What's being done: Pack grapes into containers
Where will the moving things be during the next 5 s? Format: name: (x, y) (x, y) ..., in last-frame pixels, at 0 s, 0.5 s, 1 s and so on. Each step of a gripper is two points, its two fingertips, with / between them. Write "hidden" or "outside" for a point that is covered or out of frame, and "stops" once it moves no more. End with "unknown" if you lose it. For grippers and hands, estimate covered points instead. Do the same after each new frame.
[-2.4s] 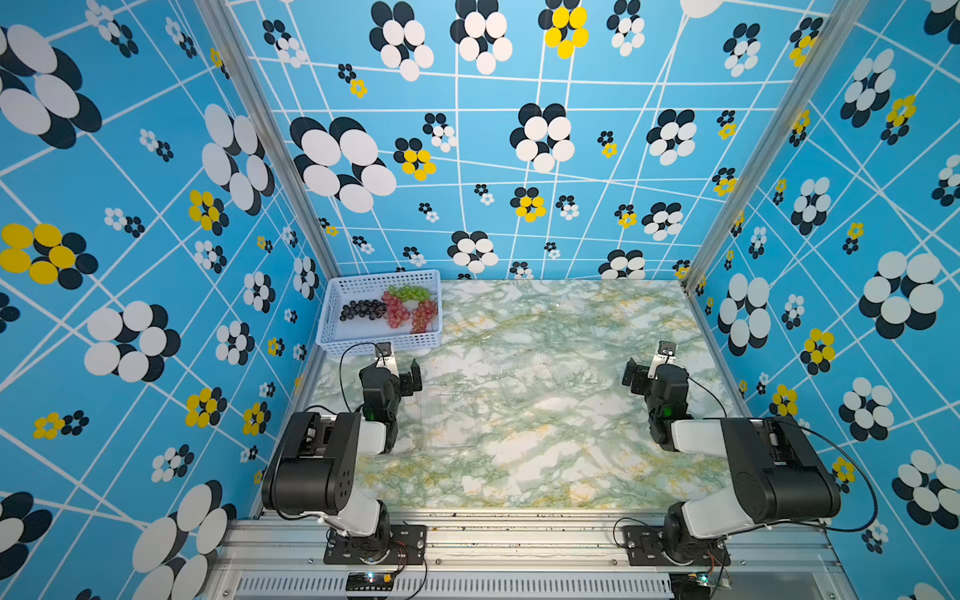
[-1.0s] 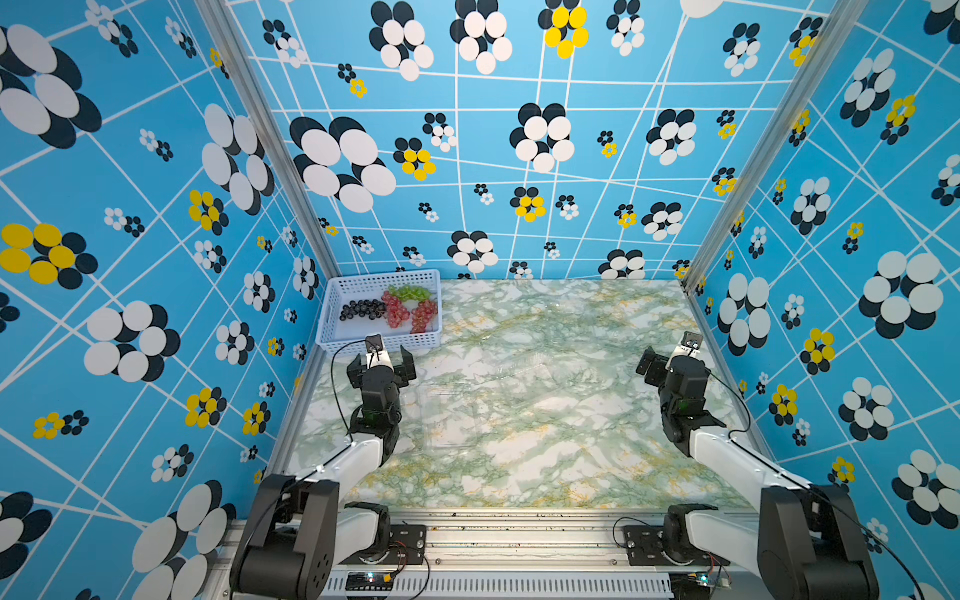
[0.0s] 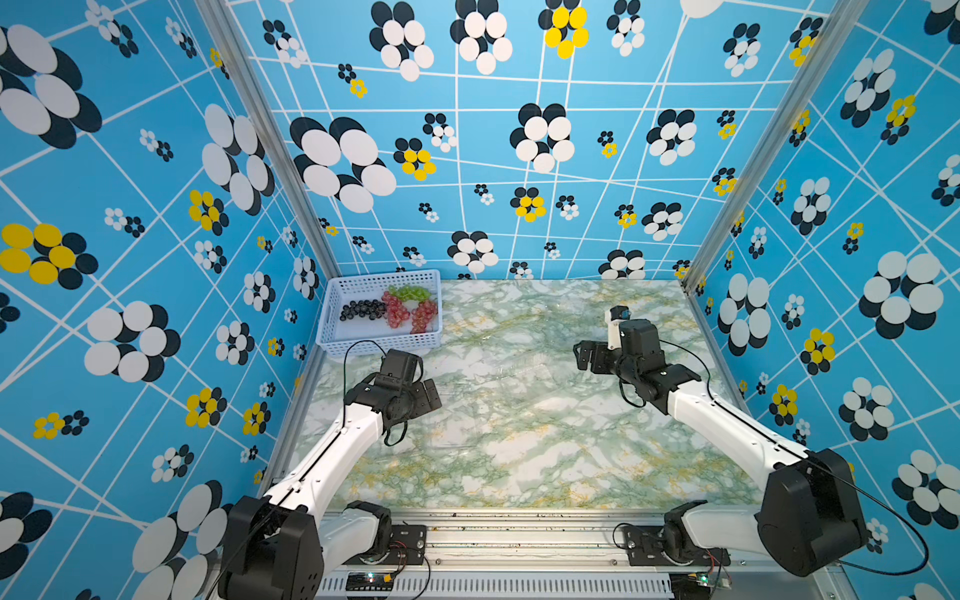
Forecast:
clear plastic clamshell container: (438, 417) (451, 414) (479, 388) (488, 377) stops
robot's left gripper: (397, 413)/(434, 398) (424, 429)/(460, 419) (462, 392)/(495, 382) (501, 377)/(533, 371) (450, 350)/(485, 340) (423, 370)/(458, 357) (424, 380)/(459, 368) stops
robot's right gripper: (575, 348)/(609, 350) (579, 344)/(615, 345) (583, 335)/(619, 336) (584, 340)/(620, 342) (538, 359)/(574, 360) (501, 401)/(537, 402) (497, 399)/(530, 405) (501, 374)/(526, 379) (503, 351)/(530, 351) (512, 393)/(538, 392) (497, 382)/(526, 384)

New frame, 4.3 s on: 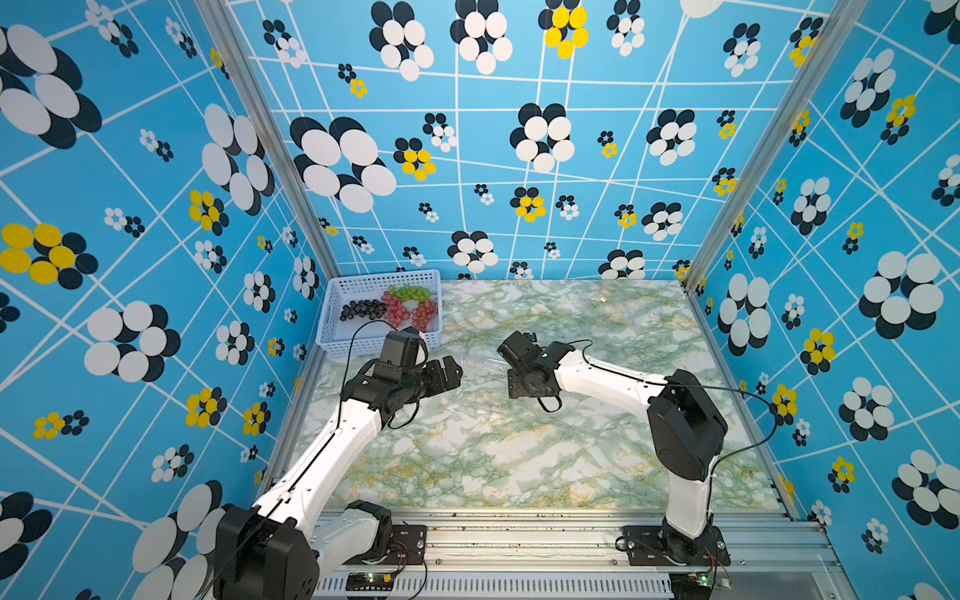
robot's right gripper: (516, 387)/(543, 385) (508, 389)/(534, 389) (468, 376)/(497, 380) (482, 386)/(499, 387) (523, 366)/(527, 366) (522, 340)/(543, 333) (519, 349)/(551, 365) (506, 367)/(529, 388) (515, 375)/(521, 380) (528, 375)/(530, 376) (524, 381)/(529, 382)

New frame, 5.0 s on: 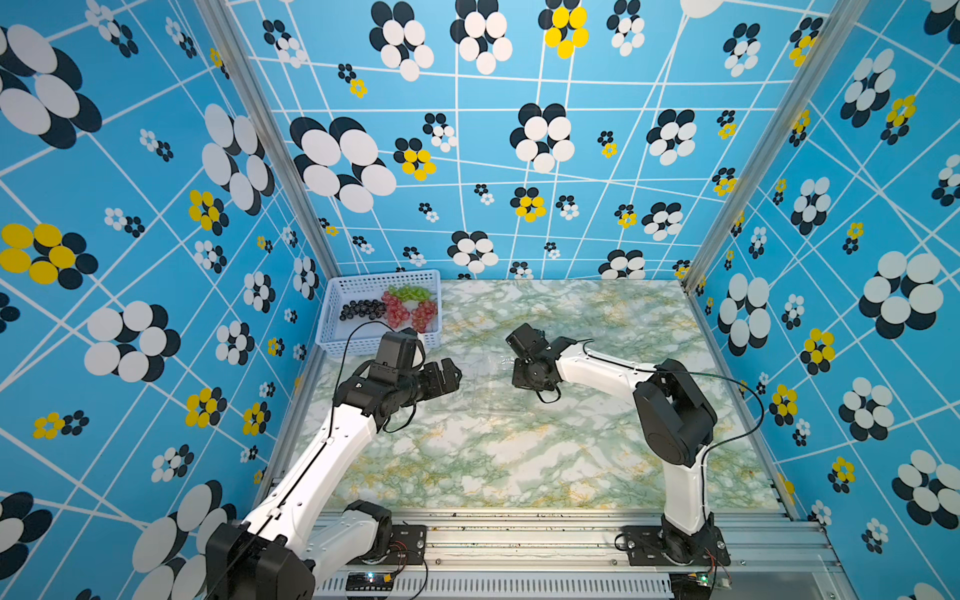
light blue plastic basket: (381, 310) (381, 310) (381, 310) (389, 313) (397, 316) (406, 319) (415, 322) stops
green grape bunch: (410, 294) (410, 294) (410, 294) hidden hidden hidden (438, 301) stops
black grape bunch: (363, 309) (363, 309) hidden hidden hidden (378, 316) hidden (391, 322) stops
red grape bunch: (394, 310) (394, 310) hidden hidden hidden (416, 317) (425, 321) stops
red grape bunch: (423, 315) (423, 315) (423, 315) (430, 317) (438, 320) (445, 321) stops
robot's left gripper: (426, 386)/(460, 374) (399, 369)/(435, 350) (404, 336)/(433, 313) (425, 325)/(451, 307) (446, 324)/(473, 309) (473, 332)/(502, 319) (440, 313)/(464, 294) (432, 311)/(450, 290) (434, 312)/(448, 296) (437, 302)/(444, 292) (438, 304)/(442, 300)
robot's right gripper: (524, 381)/(529, 382) (508, 378)/(530, 379) (503, 357)/(539, 355) (519, 353)/(554, 351) (533, 359)/(568, 356) (546, 359)/(582, 357) (549, 355)/(585, 354) (531, 332)/(566, 328) stops

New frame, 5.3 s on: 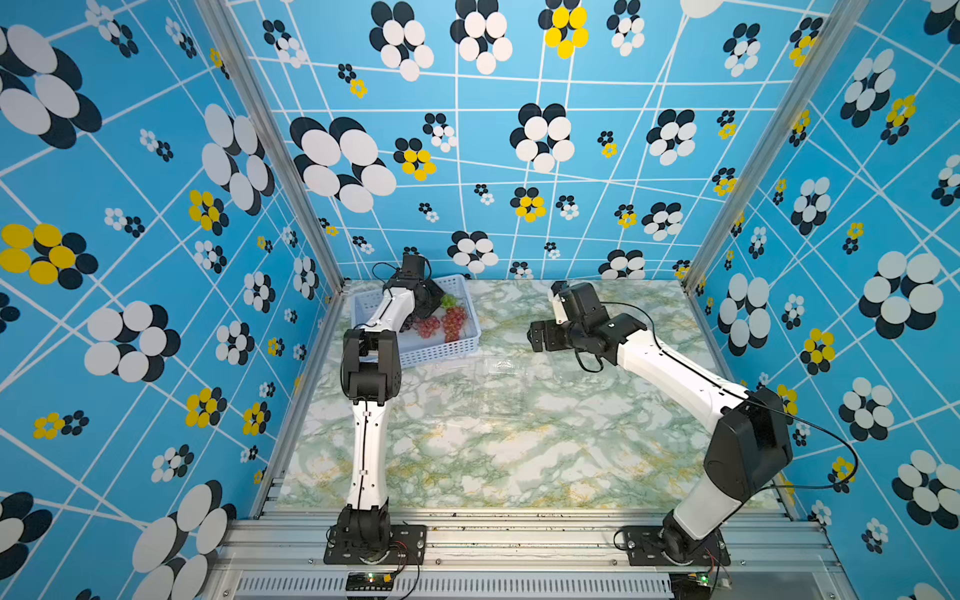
green grape bunch: (438, 301) (441, 301) (444, 303) (466, 316) (487, 325) (502, 361) (507, 384) (508, 393) stops
robot's left gripper: (440, 302)/(440, 302) (440, 296)/(441, 296) (438, 272)/(439, 272) (462, 280)/(463, 280) (487, 290)/(488, 290) (501, 328)/(502, 327) (510, 350)/(510, 350) (509, 366)/(510, 365) (493, 363)/(494, 363) (499, 362)/(505, 360) (480, 362)/(502, 356)
robot's right gripper: (529, 335)/(563, 331) (521, 335)/(554, 329) (511, 336)/(545, 330) (516, 336)/(550, 331) (527, 356)/(561, 351) (535, 368)/(570, 364) (535, 372)/(570, 367) (534, 374)/(568, 370) stops

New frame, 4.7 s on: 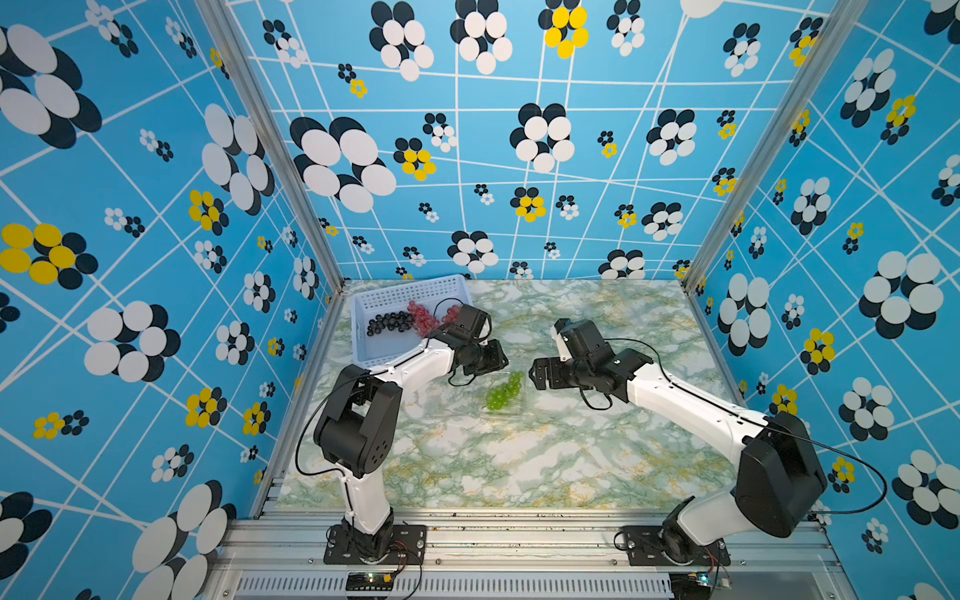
robot's left gripper: (495, 366)/(508, 362) (464, 353)/(491, 345) (432, 385)/(462, 368) (418, 401)/(447, 381) (424, 392)/(451, 375) (431, 393)/(457, 377) (432, 389)/(458, 375) (436, 385)/(463, 373) (448, 377)/(476, 369) (455, 373)/(483, 368) (463, 371)/(492, 368)
robot's right gripper: (530, 374)/(564, 372) (530, 382)/(564, 379) (516, 388)/(549, 387) (511, 396)/(543, 394) (507, 391)/(538, 387) (506, 394)/(537, 390) (505, 394)/(536, 391) (501, 391)/(531, 389) (497, 387)/(527, 388) stops

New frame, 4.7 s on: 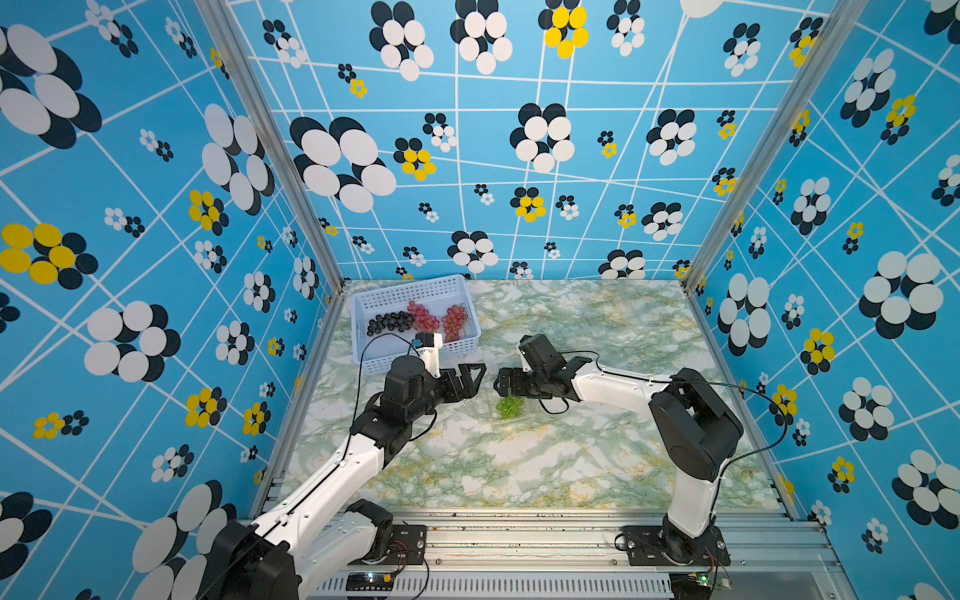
robot's left gripper: (457, 372)/(485, 367) (474, 370)/(502, 368) (493, 376)/(522, 376) (501, 373)/(530, 373) (503, 368)/(531, 369) (455, 356)/(484, 347) (418, 399)/(447, 379) (420, 410)/(449, 392) (437, 397)/(450, 389) stops
robot's right gripper: (495, 386)/(525, 388) (495, 381)/(526, 385) (504, 378)/(533, 383) (499, 376)/(528, 382) (504, 373)/(531, 382) (512, 377)/(537, 384) (521, 392)/(536, 394) (525, 390)/(533, 391) (525, 387)/(528, 387) (526, 384)/(527, 384) (534, 382)/(535, 382)

